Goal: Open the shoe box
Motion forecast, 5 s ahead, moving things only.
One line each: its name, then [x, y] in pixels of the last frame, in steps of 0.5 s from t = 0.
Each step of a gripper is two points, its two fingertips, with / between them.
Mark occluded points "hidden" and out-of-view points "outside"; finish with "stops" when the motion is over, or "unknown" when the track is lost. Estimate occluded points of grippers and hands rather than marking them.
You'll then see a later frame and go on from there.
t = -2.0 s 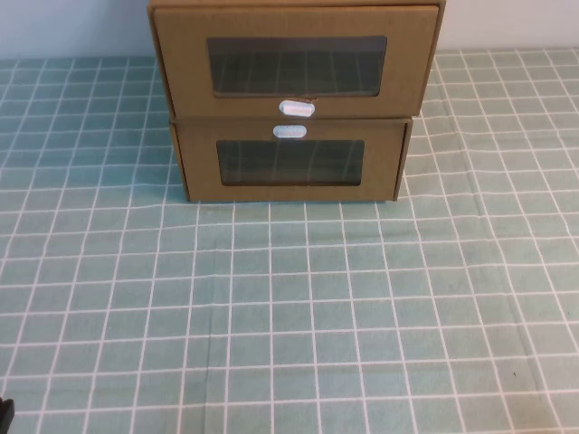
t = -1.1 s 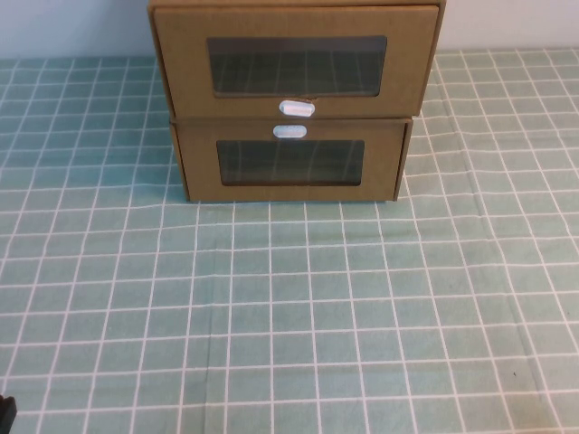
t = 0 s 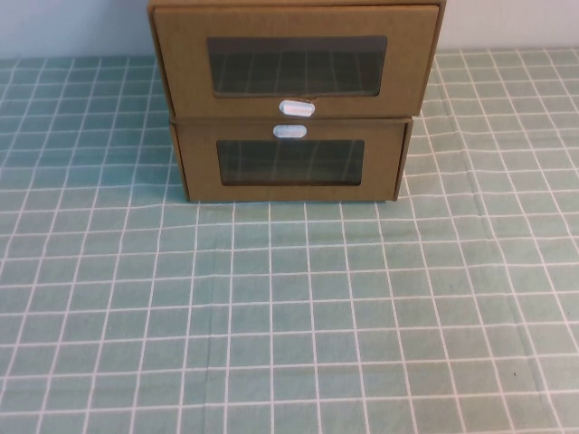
brown cardboard shoe box drawer: [296, 62] [296, 62] [296, 62] [296, 62] [296, 62] [296, 62] [296, 63] [299, 69] [302, 76] [304, 74] [311, 91]
left gripper: outside outside outside outside outside outside outside [291, 0]/[295, 3] [303, 2]/[301, 10] [308, 1]/[304, 9] [312, 0]/[308, 6]
right gripper: outside outside outside outside outside [406, 104]/[384, 166] [346, 118]/[332, 171] [315, 125]/[307, 161] [307, 107]/[303, 136] [306, 109]/[304, 128] [309, 145]/[307, 158]

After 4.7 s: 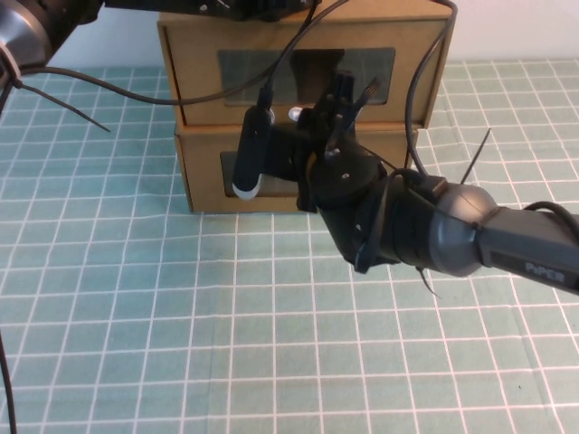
brown cardboard shoe box drawer: [305, 73] [315, 103] [317, 113] [317, 118] [317, 123] [319, 122] stops
left gripper: [309, 1]/[306, 8] [314, 0]/[309, 4] [310, 0]/[304, 3] [303, 0]/[298, 3] [297, 0]/[291, 3] outside outside [62, 235]/[69, 252] [12, 297]/[25, 307] [2, 289]/[14, 295] outside
right gripper: [306, 110]/[304, 125] [312, 168]/[309, 181] [308, 208]/[303, 226] [303, 245]/[295, 270] [297, 282]/[288, 313] outside outside outside outside outside outside

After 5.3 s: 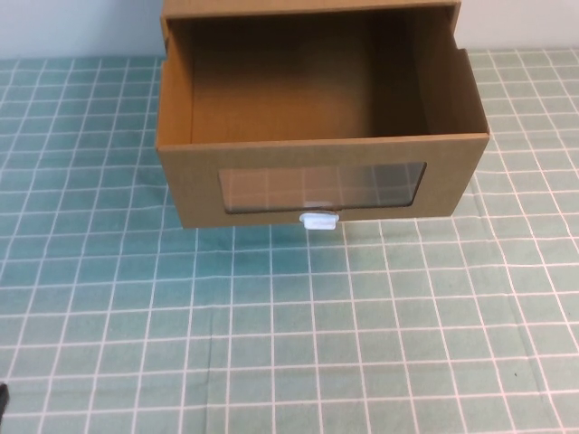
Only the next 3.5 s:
left gripper: [0, 382]/[6, 386] [1, 395]/[11, 397] stops

